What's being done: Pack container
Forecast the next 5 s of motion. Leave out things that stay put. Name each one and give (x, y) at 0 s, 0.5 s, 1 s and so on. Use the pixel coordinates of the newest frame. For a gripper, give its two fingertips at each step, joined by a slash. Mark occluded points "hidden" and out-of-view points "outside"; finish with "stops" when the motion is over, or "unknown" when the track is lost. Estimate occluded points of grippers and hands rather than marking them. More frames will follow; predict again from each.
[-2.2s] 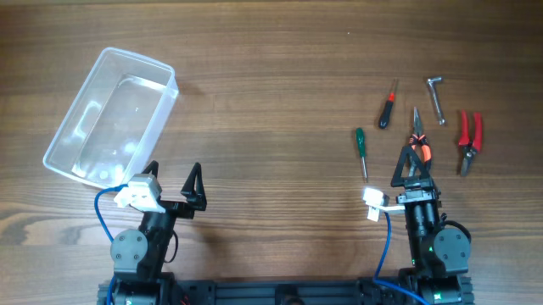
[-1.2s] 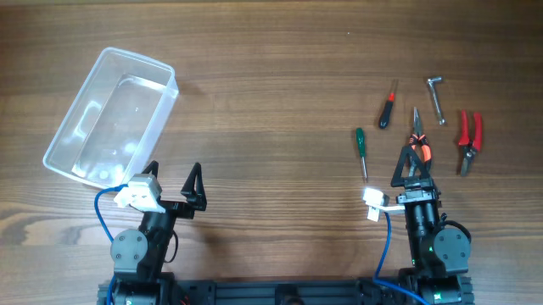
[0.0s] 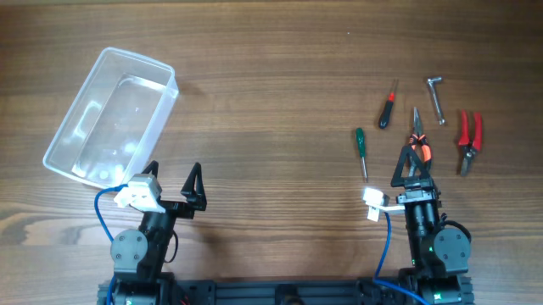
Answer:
robot's left gripper: (156, 162)/(197, 164) (156, 162)/(197, 164) (156, 162)/(197, 164) (156, 162)/(197, 164) (156, 162)/(197, 164) (157, 162)/(197, 164) (152, 163)/(192, 162) (148, 164)/(188, 161) (124, 167)/(168, 149) (81, 189)/(110, 148) (78, 175)/(103, 135)
robot's right gripper: (415, 160)/(407, 147) (415, 160)/(407, 147) (358, 187)/(356, 164) (351, 184)/(341, 173) (345, 193)/(336, 180) (342, 178)/(365, 148) (345, 158)/(384, 134) (384, 140)/(427, 145) (383, 140)/(430, 137) (389, 138)/(434, 144) (413, 113)/(462, 120)

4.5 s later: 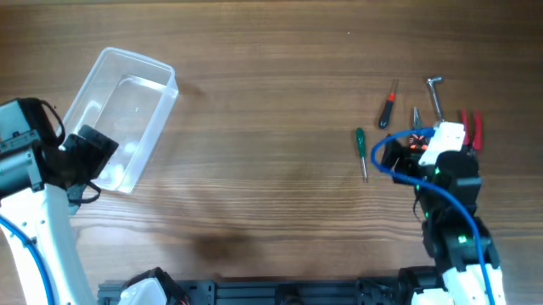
clear plastic container: (112, 119) (112, 119) (115, 118) (122, 113) (131, 106) (200, 120) (267, 137) (272, 138) (276, 138) stops
robot's left gripper: (81, 189)/(110, 148) (78, 175)/(103, 135) (78, 205)/(88, 163) (94, 182)/(112, 155) (108, 168)/(108, 168) (157, 133)/(157, 133) (205, 144)/(205, 144) (216, 156)/(232, 158) (205, 122)/(243, 128) (109, 100)/(155, 85) (109, 104)/(154, 88)
robot's right gripper: (389, 138)/(434, 144) (413, 113)/(462, 120) (408, 117)/(458, 121) (408, 117)/(458, 121) (408, 117)/(458, 121) (408, 118)/(458, 122) (408, 119)/(458, 123) (408, 119)/(458, 123) (407, 122)/(457, 126) (399, 92)/(444, 104) (376, 107)/(412, 119)

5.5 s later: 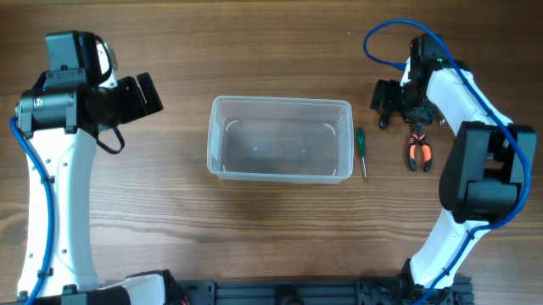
black and red screwdriver: (389, 105) (389, 105) (396, 107) hidden hidden hidden (279, 144) stops
robot's right gripper: (375, 105)/(411, 116) (377, 111)/(408, 120) (391, 119)/(401, 121) (393, 119)/(399, 121) (302, 127)/(305, 119) (290, 163)/(295, 146) (394, 99)/(422, 92) (376, 143)/(405, 137) (355, 148)/(383, 142) (361, 147)/(377, 145) (367, 147)/(370, 146)

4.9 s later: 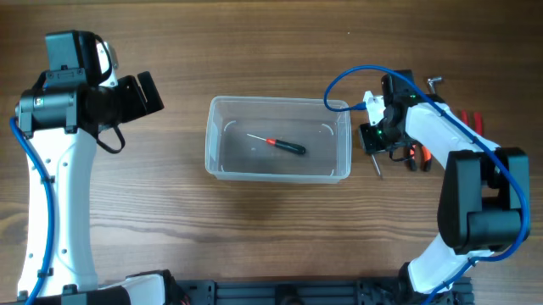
black and red screwdriver: (277, 144) (277, 144) (277, 138) (278, 133) (278, 131) (278, 131) (278, 131) (278, 131) hidden (279, 123) (279, 123)
green screwdriver: (372, 152) (372, 152) (296, 156) (298, 153) (300, 150) (300, 150) (300, 150) (300, 150) (297, 144) stops
orange and black needle-nose pliers: (419, 141) (419, 141) (419, 141) (419, 141) (419, 141) (419, 141) (414, 138) (327, 114) (291, 143) stops
robot's right gripper: (366, 147)/(371, 146) (371, 122)/(375, 121) (290, 159)/(296, 142) (420, 101)/(466, 120) (392, 139)/(428, 156) (385, 137)/(420, 152) (403, 143)/(406, 144) (326, 106)/(328, 103) (292, 160)/(303, 138) (436, 48)/(487, 48) (416, 88)/(454, 89)

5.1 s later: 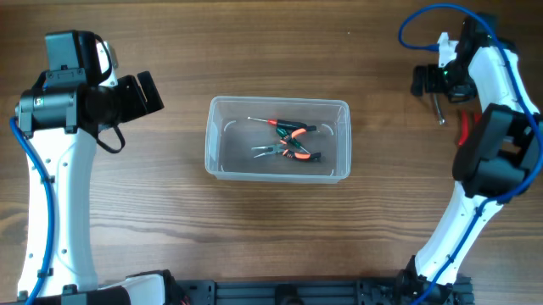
silver L-shaped socket wrench: (436, 100) hidden hidden hidden hidden hidden (251, 152) stops
red-handled shears: (469, 141) (469, 141) (469, 141) (469, 141) (469, 141) (469, 141) (469, 141) (469, 142) (467, 143) (433, 113) (383, 64)
robot's right gripper: (413, 90)/(451, 92) (424, 97)/(436, 97) (424, 94)/(424, 94) (283, 131)/(283, 129) (284, 120)/(287, 114) (478, 89)/(521, 110) (443, 113)/(481, 127) (434, 123)/(469, 134) (452, 131)/(461, 133) (454, 131)/(457, 132) (364, 55)/(367, 53)

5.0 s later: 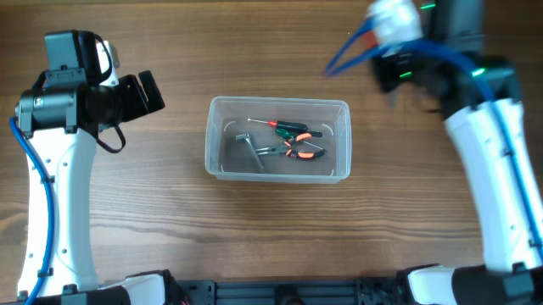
red-handled shears: (383, 64) (271, 134) (253, 154) stops
robot's left gripper: (114, 109)/(159, 93) (114, 108)/(159, 92) (114, 108)/(159, 92) (120, 58)/(168, 53) (137, 60)/(187, 60) (129, 136)/(175, 131) stops
robot's right gripper: (364, 55)/(367, 53) (244, 144)/(244, 141) (242, 156)/(250, 131) outside (469, 32)/(530, 33) (400, 147)/(450, 142) (393, 153)/(439, 147) (395, 173)/(449, 163) (386, 155)/(431, 153) (390, 154)/(436, 154) (390, 154)/(436, 154)

